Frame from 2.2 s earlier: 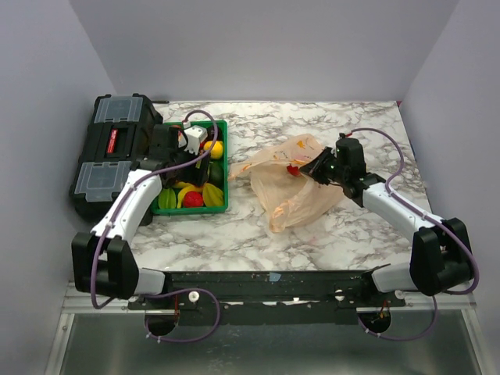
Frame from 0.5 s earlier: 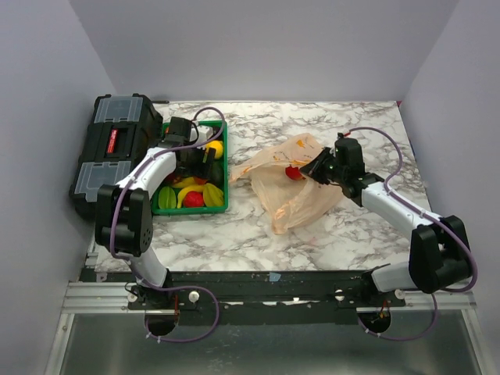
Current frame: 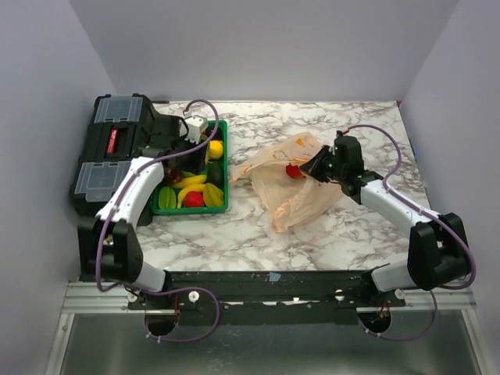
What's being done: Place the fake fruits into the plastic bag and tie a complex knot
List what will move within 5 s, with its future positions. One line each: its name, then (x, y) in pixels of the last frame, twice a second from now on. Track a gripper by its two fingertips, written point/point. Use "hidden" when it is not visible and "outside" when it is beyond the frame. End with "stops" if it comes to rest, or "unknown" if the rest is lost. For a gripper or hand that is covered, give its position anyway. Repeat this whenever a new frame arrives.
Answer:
green and orange mango: (201, 156) (256, 187) (277, 173) (288, 170) (292, 178) stops
dark red apple: (173, 174) (168, 170) (168, 170) (168, 170) (168, 170) (168, 170) hidden hidden (215, 165) (263, 188) (278, 200)
robot's left gripper: (193, 162)/(205, 167) (244, 195)/(249, 208) (267, 165)/(275, 175) (258, 165)/(274, 181) (199, 154)/(222, 163) (165, 157)/(184, 179) (171, 164)/(174, 190) (174, 163)/(173, 182) (202, 146)/(210, 166) (268, 182)/(278, 189) (295, 188)/(307, 196)
robot's right gripper: (301, 168)/(301, 168) (299, 166)/(299, 166) (296, 164)/(296, 164) (296, 163)/(296, 163) (300, 179)/(300, 179) (301, 178)/(301, 178) (301, 177)/(301, 177) (300, 176)/(300, 176) (299, 174)/(299, 174) stops

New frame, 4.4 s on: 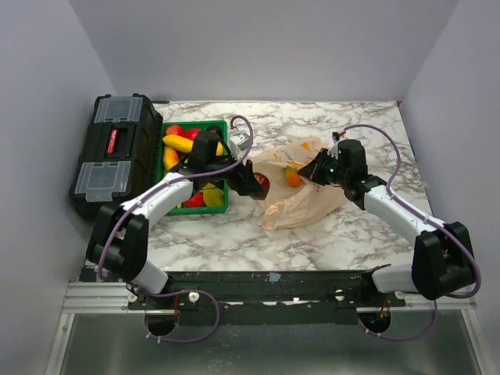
dark red apple: (259, 185) (274, 197) (289, 208) (295, 213) (295, 213) (295, 213) (295, 213) (295, 213) (295, 213) (294, 213) (290, 210)
yellow starfruit: (212, 195) (212, 195) (212, 195) (212, 195) (212, 195) (212, 195) (212, 195) (214, 195) (210, 182) (259, 189) (286, 180)
robot's left gripper: (255, 179)/(264, 189) (297, 187)/(307, 193) (274, 179)/(286, 190) (218, 158)/(234, 168) (191, 175)/(207, 187) (197, 173)/(214, 181) (202, 188)/(217, 191) (208, 191)/(218, 192) (205, 178)/(211, 179) (254, 187)/(257, 195) (296, 174)/(301, 186)
robot's right gripper: (299, 172)/(299, 172) (299, 171)/(299, 171) (306, 178)/(306, 178) (307, 182)/(307, 182) (306, 181)/(306, 181) (306, 181)/(306, 181) (305, 181)/(305, 181) (305, 181)/(305, 181) (305, 180)/(305, 180) (303, 180)/(304, 180) (302, 165)/(302, 165)

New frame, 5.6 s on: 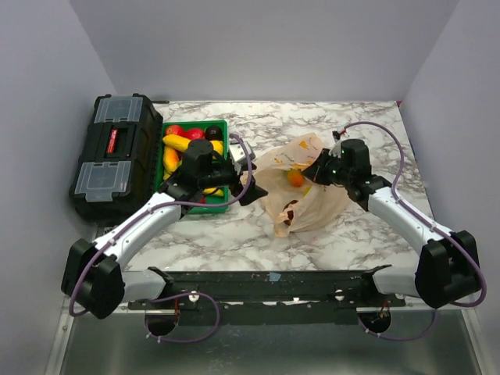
translucent orange plastic bag: (301, 184) (299, 187) (299, 187) (299, 185) (300, 184) (302, 183) (304, 183) (305, 182) (270, 168) (256, 192) (249, 202)
dark red apple: (291, 211) (295, 213) hidden hidden hidden hidden (298, 209) (302, 206) hidden hidden hidden
robot's left gripper: (257, 169)/(269, 193) (221, 180)/(235, 198) (211, 180)/(227, 191) (208, 184)/(224, 194) (220, 193)/(235, 207) (233, 188)/(248, 201) (239, 195)/(255, 206) (252, 202)/(252, 202) (252, 126)/(252, 126) (229, 162)/(230, 163) (215, 129)/(229, 161)
robot's right gripper: (303, 172)/(303, 172) (294, 178)/(312, 166) (273, 240)/(267, 216) (285, 246)/(274, 225) (281, 230)/(281, 230) (284, 224)/(284, 224) (287, 223)/(287, 223) (296, 215)/(296, 215) (311, 136)/(311, 135) (306, 149)/(306, 149) (288, 148)/(288, 146)

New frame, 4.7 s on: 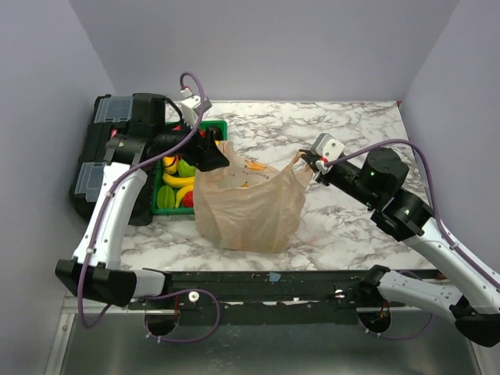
robot's left gripper: (217, 151)/(230, 161) (244, 138)/(252, 173) (282, 161)/(284, 167) (269, 172)/(269, 173) (269, 173)/(269, 173) (260, 189)/(260, 190) (257, 166)/(262, 190) (259, 159)/(259, 160) (256, 151)/(257, 151) (257, 151)/(258, 151) (231, 137)/(243, 171)
robot's right gripper: (298, 151)/(298, 150) (281, 149)/(282, 147) (279, 153)/(284, 143) (289, 173)/(300, 154) (273, 175)/(275, 167) (268, 163)/(268, 163) (274, 160)/(274, 160) (278, 160)/(278, 160) (270, 168)/(278, 151) (265, 152)/(267, 146) (265, 150)/(265, 150)

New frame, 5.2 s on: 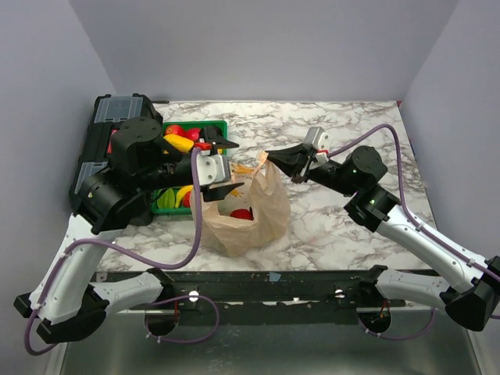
translucent orange plastic bag: (242, 207) (242, 209) (242, 208) (242, 207) (243, 202) (252, 196) (264, 194) (269, 200) (274, 207) (269, 206) (266, 205)
red fruit: (241, 216) (243, 216) (243, 216) (243, 216) hidden hidden hidden hidden hidden (259, 215) (258, 214)
robot's left gripper: (240, 146)/(245, 181) (263, 153)/(264, 185) (267, 160)/(268, 166) (265, 162)/(265, 163) (274, 149)/(275, 150) (286, 143)/(286, 144) (264, 120)/(275, 152) (257, 180)/(258, 185) (258, 194)/(262, 213) (265, 118)/(276, 154) (283, 148)/(285, 158)
robot's right gripper: (264, 152)/(264, 152) (261, 158)/(261, 158) (260, 162)/(260, 162) (275, 161)/(292, 133) (261, 167)/(278, 142) (271, 163)/(272, 163) (287, 164)/(287, 164) (287, 164)/(287, 164) (281, 175)/(281, 175) (276, 174)/(276, 174) (275, 175)/(276, 173)

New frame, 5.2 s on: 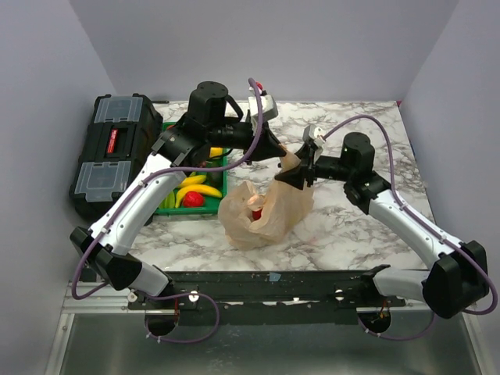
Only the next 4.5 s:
translucent orange plastic bag: (266, 205) (265, 200) (263, 199) (261, 197) (265, 196) (272, 193) (272, 194) (272, 195) (278, 191) (284, 186)
robot's left gripper: (287, 152)/(287, 152) (288, 137)/(288, 137) (286, 136)/(286, 136) (266, 127)/(266, 127) (254, 130)/(254, 130) (238, 89)/(256, 103) (274, 129)/(271, 171) (299, 146)/(293, 176) (286, 135)/(286, 135) (280, 178)/(280, 179)
robot's right gripper: (275, 176)/(278, 165) (279, 147)/(302, 136) (270, 162)/(285, 156) (273, 172)/(273, 172) (278, 178)/(278, 177) (287, 177)/(287, 177) (287, 177)/(288, 177) (287, 177)/(288, 176) (301, 145)/(301, 145) (294, 163)/(298, 161)

